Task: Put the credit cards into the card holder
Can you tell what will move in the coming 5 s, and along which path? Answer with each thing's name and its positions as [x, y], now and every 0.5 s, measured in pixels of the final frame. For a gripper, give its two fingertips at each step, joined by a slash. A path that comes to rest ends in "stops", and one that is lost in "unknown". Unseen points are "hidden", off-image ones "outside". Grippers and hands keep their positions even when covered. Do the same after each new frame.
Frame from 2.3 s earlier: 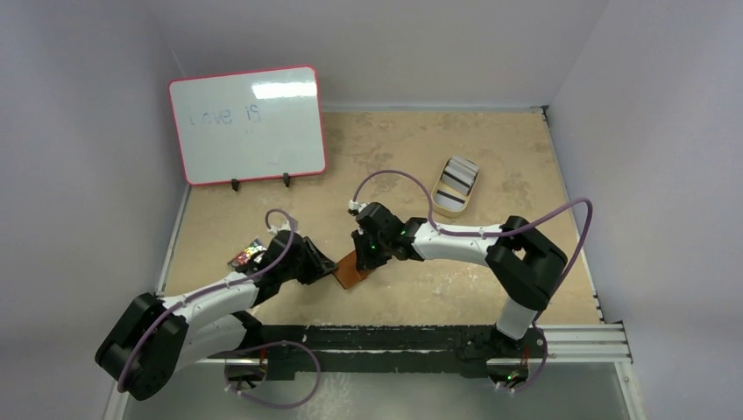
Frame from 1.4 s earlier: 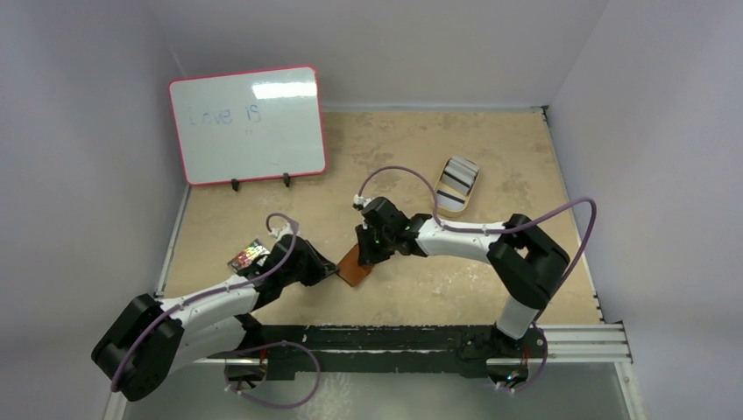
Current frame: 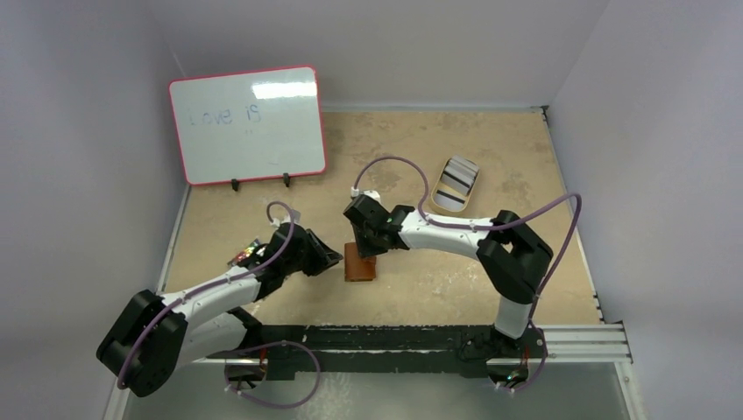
robot's left gripper: [337, 259]/[341, 256] [337, 263]/[341, 260] [339, 267]/[342, 265] [351, 270]/[354, 268] [350, 268]/[352, 266] stops

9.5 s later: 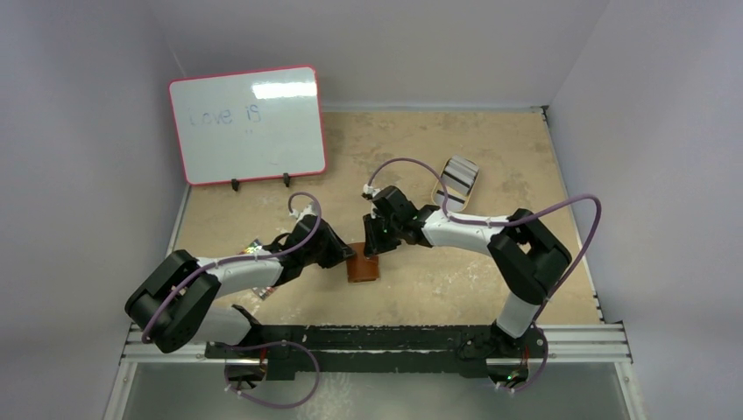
robot's left gripper: [351, 253]/[354, 251] [351, 253]/[354, 251] [351, 253]/[353, 251] [350, 253]/[353, 251] [338, 260]/[344, 256] [348, 273]/[351, 271] [353, 271]/[356, 269] stops
robot's right gripper: [365, 253]/[368, 252] [363, 256]/[366, 255] [359, 261]/[362, 260] [359, 255]/[363, 254] [366, 263]/[369, 263] [366, 261]/[369, 260] [368, 261]/[372, 260] [373, 255]/[378, 255] [376, 261]/[380, 261] stops

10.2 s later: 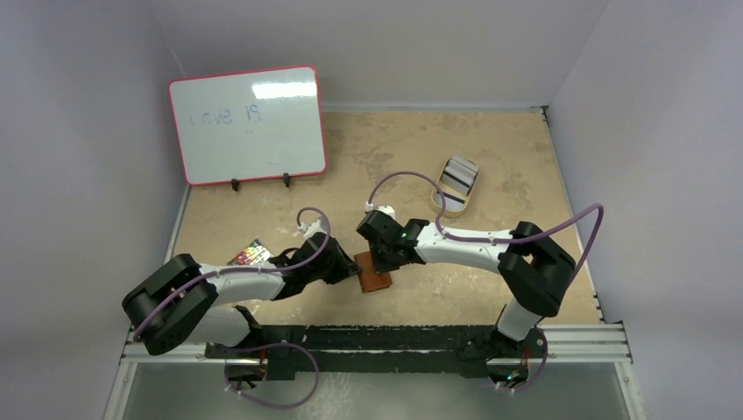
robot's left gripper: [357, 269]/[360, 267] [356, 269]/[359, 268] [356, 268]/[359, 267] [357, 267]/[360, 266] [356, 268]/[359, 266] [353, 265]/[356, 264] [351, 262]/[355, 261] [350, 262]/[353, 261] [350, 264]/[353, 263] [345, 262]/[349, 261] [340, 258]/[344, 257]

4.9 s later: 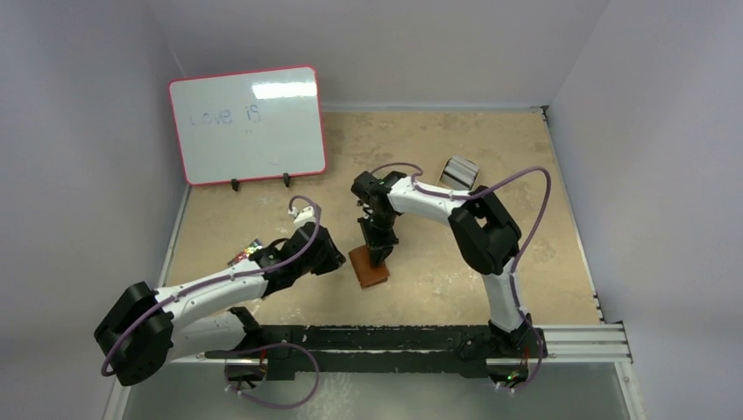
robot's left gripper: [340, 259]/[344, 258] [339, 256]/[342, 254] [339, 254]/[342, 253] [340, 256]/[343, 255] [341, 256]/[344, 255] [344, 252]/[348, 251] [345, 251]/[348, 249] [345, 250]/[349, 248] [345, 250]/[349, 248] [345, 250]/[349, 248] [348, 244]/[351, 242]
robot's right gripper: [374, 264]/[376, 263] [371, 245]/[374, 244] [369, 239]/[369, 239] [369, 241]/[371, 241] [369, 242]/[371, 242] [369, 244]/[371, 244] [371, 247]/[373, 247] [372, 247]/[373, 246] [372, 248]/[372, 248] [371, 251]/[371, 251] [365, 257]/[365, 257]

